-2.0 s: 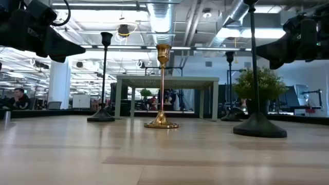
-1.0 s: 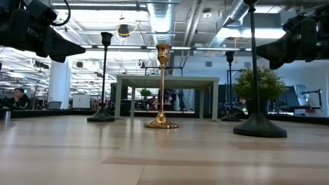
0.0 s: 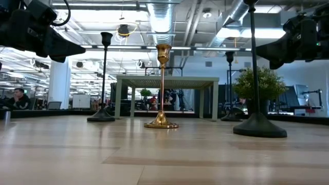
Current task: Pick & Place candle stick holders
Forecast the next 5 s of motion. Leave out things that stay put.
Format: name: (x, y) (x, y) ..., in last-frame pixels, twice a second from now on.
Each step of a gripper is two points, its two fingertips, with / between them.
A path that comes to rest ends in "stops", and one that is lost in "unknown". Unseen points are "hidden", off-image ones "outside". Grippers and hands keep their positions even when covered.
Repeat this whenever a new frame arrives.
robot's left gripper: (84, 51)/(84, 51) (85, 50)/(84, 50) (85, 49)/(85, 49) (85, 48)/(85, 48) (85, 47)/(85, 47) (85, 47)/(85, 47) (85, 45)/(85, 45) (86, 45)/(86, 45) (86, 42)/(86, 42) stops
robot's right gripper: (251, 52)/(251, 52) (251, 52)/(251, 52) (251, 52)/(251, 52) (251, 52)/(251, 52) (251, 52)/(251, 52) (251, 52)/(251, 52) (251, 52)/(251, 52) (251, 52)/(251, 52) (251, 49)/(251, 49) (246, 55)/(246, 55) (238, 56)/(238, 56)

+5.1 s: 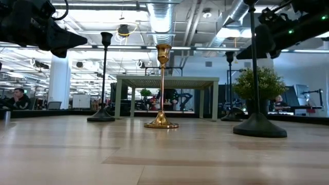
black candlestick holder: (231, 86) (231, 86) (231, 86) (231, 86) (234, 87) (230, 70) (215, 41) (199, 34) (183, 40) (171, 47) (172, 52)
robot's right gripper: (237, 57)/(237, 57) (232, 64)/(237, 65) (226, 69)/(235, 70) (225, 73)/(231, 73) (229, 74)/(230, 74) (220, 60)/(221, 60) (215, 21)/(215, 21) (189, 19)/(189, 19) (174, 27)/(174, 27) (168, 35)/(168, 35) (169, 40)/(169, 40)

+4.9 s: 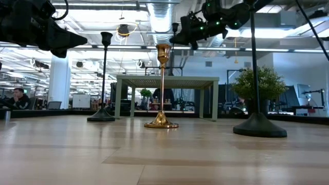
robot's left gripper: (86, 41)/(86, 41) (87, 48)/(87, 48) (89, 54)/(89, 54) (89, 52)/(89, 52) (89, 52)/(89, 51) (89, 51)/(89, 51) (90, 49)/(90, 49) (86, 44)/(86, 44) (87, 38)/(87, 38) (99, 37)/(99, 37) (102, 28)/(102, 28)
robot's right gripper: (170, 40)/(170, 40) (168, 43)/(168, 43) (168, 44)/(168, 45) (171, 37)/(175, 42) (203, 15)/(204, 20) (228, 19)/(227, 23) (241, 37)/(240, 40) (237, 57)/(236, 59) (226, 26)/(225, 29) (225, 20)/(225, 20) (225, 20)/(225, 20)

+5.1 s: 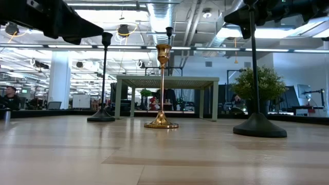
gold candlestick holder: (162, 86) (162, 86) (162, 86) (162, 86) (162, 86) (162, 86) (162, 86) (162, 86) (162, 80) (162, 46) (154, 9)
robot's left gripper: (103, 30)/(103, 30) (116, 46)/(116, 46) (124, 56)/(124, 56) (131, 64)/(130, 63) (153, 68)/(153, 66) (165, 70)/(167, 67) (166, 70)/(168, 68) (167, 69)/(167, 68) (168, 68)/(168, 67) (162, 26)/(162, 24) outside
robot's right gripper: (225, 20)/(225, 20) (225, 20)/(225, 20) (225, 20)/(225, 20) (225, 20)/(225, 20) (225, 20)/(225, 20) (225, 21)/(225, 21) (225, 22)/(225, 22) (225, 22)/(225, 22) (226, 23)/(226, 23) (226, 23)/(226, 23) (227, 27)/(227, 27)

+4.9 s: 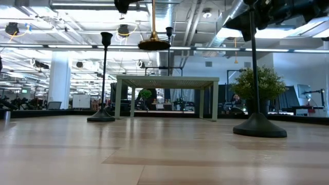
gold candlestick holder: (154, 11) (153, 16) (156, 39) (161, 48) (158, 52) (158, 54) (160, 57) stops
robot's left gripper: outside (151, 1)/(151, 1) (159, 27)/(159, 26) (161, 38)/(162, 38) (159, 43)/(160, 42) (160, 43)/(161, 43) (161, 48)/(162, 47) (158, 49)/(161, 48) (156, 49)/(161, 46) (145, 42)/(152, 40) (129, 22)/(132, 18)

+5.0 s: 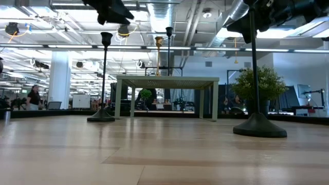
robot's left gripper: (129, 22)/(132, 18) outside (75, 9)/(74, 7) (29, 1)/(29, 1) outside outside outside outside outside outside outside
robot's right gripper: (228, 29)/(228, 30) (228, 30)/(228, 30) (227, 31)/(227, 31) (219, 35)/(219, 35) (211, 39)/(211, 39) (211, 24)/(211, 24) (212, 22)/(212, 22) (210, 19)/(210, 19) stops

